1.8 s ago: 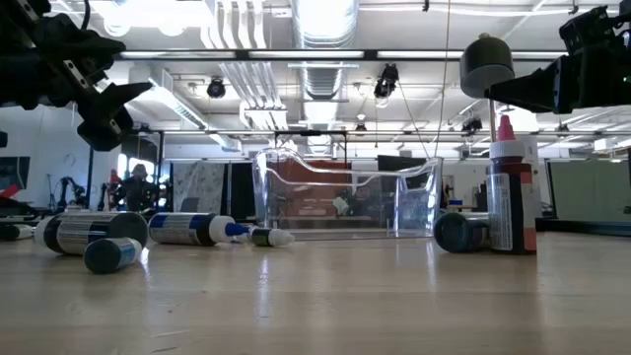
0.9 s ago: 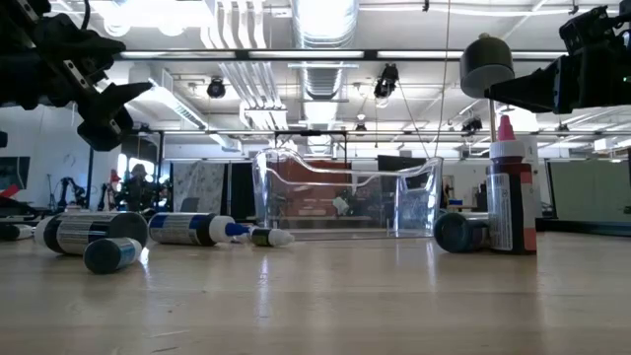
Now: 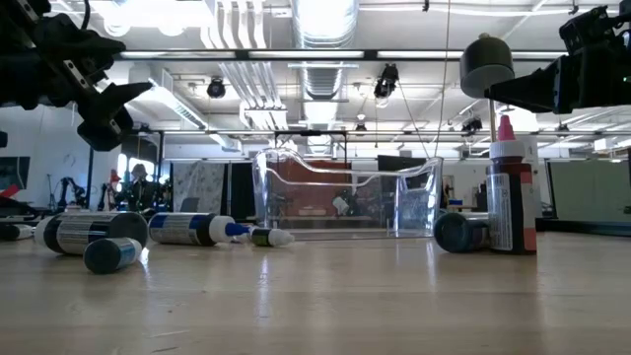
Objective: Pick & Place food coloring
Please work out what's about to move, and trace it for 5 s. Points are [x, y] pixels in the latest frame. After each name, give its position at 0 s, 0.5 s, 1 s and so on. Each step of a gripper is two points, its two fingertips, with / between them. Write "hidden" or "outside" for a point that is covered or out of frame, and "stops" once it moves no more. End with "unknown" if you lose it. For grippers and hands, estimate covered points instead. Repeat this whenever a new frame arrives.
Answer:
robot's right gripper: [489, 93]/[484, 96] [489, 82]/[484, 106] [477, 113]/[482, 142] [480, 74]/[480, 111] [485, 61]/[485, 102] [503, 110]/[511, 137] [531, 112]/[535, 140] [504, 124]/[526, 154] [490, 136]/[507, 149] [510, 150]/[523, 156] [499, 144]/[511, 152]

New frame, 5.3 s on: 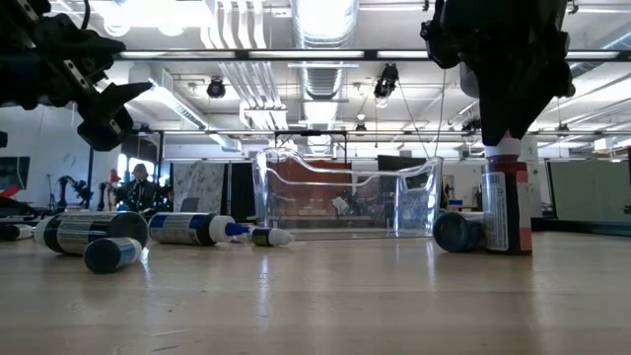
red food coloring bottle: [506, 194] [508, 194] [508, 194] [508, 194] [508, 194] [508, 194] [427, 86] [397, 131] [417, 187] [393, 221] [393, 221]
purple food coloring bottle: [472, 232] [472, 232] [472, 232] [472, 232] [472, 232] [472, 232] [457, 231] [476, 232] stops
clear plastic bin: [348, 197] [348, 197] [348, 197] [348, 197] [348, 197] [348, 197] [348, 197] [348, 197] [350, 197] [362, 197] [362, 197]
robot's right gripper: [491, 146]/[502, 152] [494, 146]/[497, 151] [497, 147]/[494, 151] [514, 152]/[495, 155] [519, 155]/[499, 159] [512, 154]/[499, 157] [434, 54]/[432, 61] [399, 106]/[402, 108] [413, 162]/[414, 161] [433, 165]/[435, 164] [387, 161]/[390, 163]

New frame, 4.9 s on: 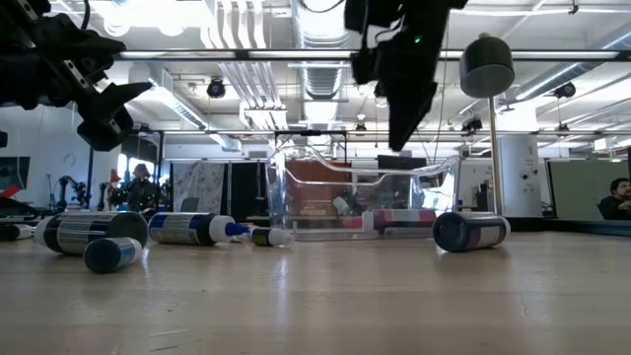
red food coloring bottle: [393, 221] [393, 221] [399, 220] [394, 208] [383, 167] [401, 106] [419, 161] [401, 189] [384, 196] [374, 199] [372, 199]
robot's right gripper: [394, 149]/[396, 152] [364, 202]/[369, 205] [375, 226]/[376, 225] [376, 229]/[376, 228] [332, 133]/[336, 136] [384, 89]/[391, 93] [401, 139]/[408, 144] [394, 163]/[404, 168] [395, 162]/[402, 166] [390, 155]/[398, 159] [387, 161]/[392, 164]

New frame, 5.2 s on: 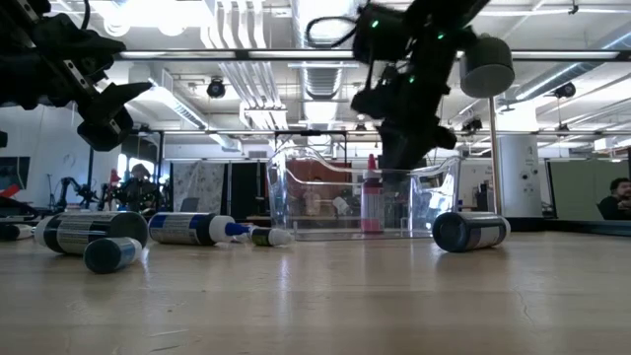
red food coloring bottle: [372, 199] [369, 199] [356, 199] stops
purple food coloring bottle: [472, 232] [472, 232] [472, 232] [472, 232] [472, 232] [472, 232] [472, 232] [473, 220] [482, 213] [496, 229] [500, 230]
robot's right gripper: [387, 182]/[391, 183] [380, 211]/[383, 210] [365, 206]/[368, 206] [378, 155]/[379, 155] [530, 165]/[516, 169] [514, 209]/[479, 201] [512, 247]/[476, 235] [510, 242]/[500, 239] [556, 199]/[550, 199] [572, 173]/[570, 174] [550, 203]/[521, 200]

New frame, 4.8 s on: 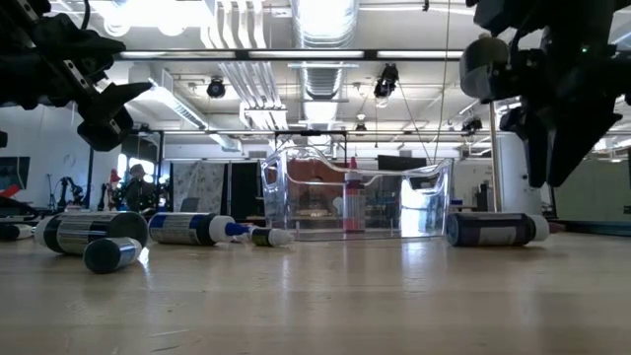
purple food coloring bottle: [500, 230] [500, 230] [497, 229] [567, 209] hidden hidden hidden hidden hidden hidden hidden
robot's right gripper: [552, 186]/[537, 187] [557, 233]/[523, 225] [531, 240]/[514, 233] [594, 215]/[585, 218] outside outside outside outside outside outside outside

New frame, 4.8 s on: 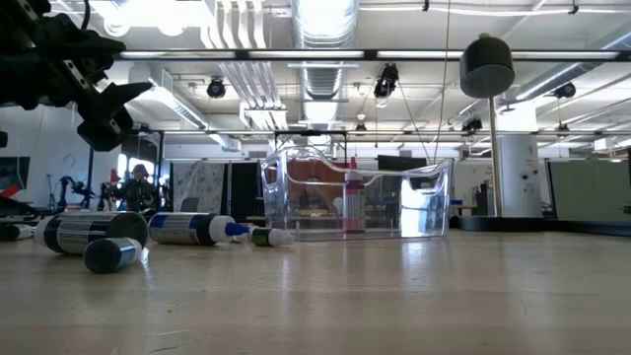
purple food coloring bottle: hidden hidden hidden hidden hidden hidden hidden [419, 158] [410, 197] [424, 195] [420, 197]
robot's right gripper: outside outside outside outside outside outside [476, 59]/[477, 62] [419, 133]/[422, 133] [409, 172]/[412, 172] [422, 167]/[426, 168] [426, 153]/[433, 154]

